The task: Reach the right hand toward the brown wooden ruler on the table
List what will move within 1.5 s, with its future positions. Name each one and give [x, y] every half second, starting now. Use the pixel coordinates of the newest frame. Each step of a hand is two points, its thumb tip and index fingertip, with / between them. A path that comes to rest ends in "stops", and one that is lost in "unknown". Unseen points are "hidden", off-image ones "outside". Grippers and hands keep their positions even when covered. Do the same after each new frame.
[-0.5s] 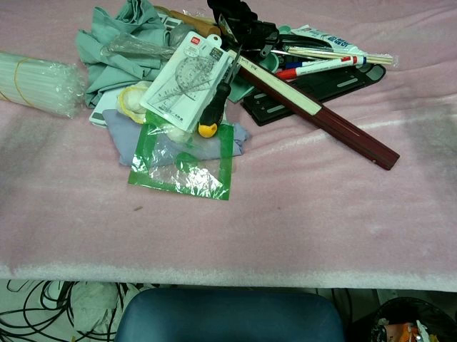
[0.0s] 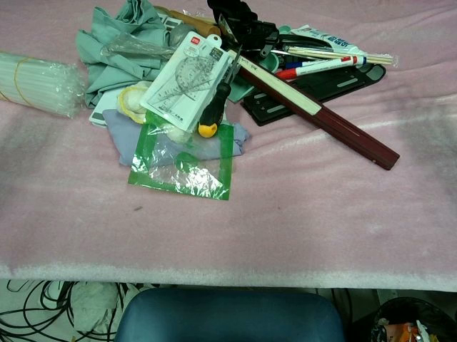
right robot hand: outside [448, 104]/[456, 25] [335, 130]/[340, 43] [323, 144]/[309, 71]

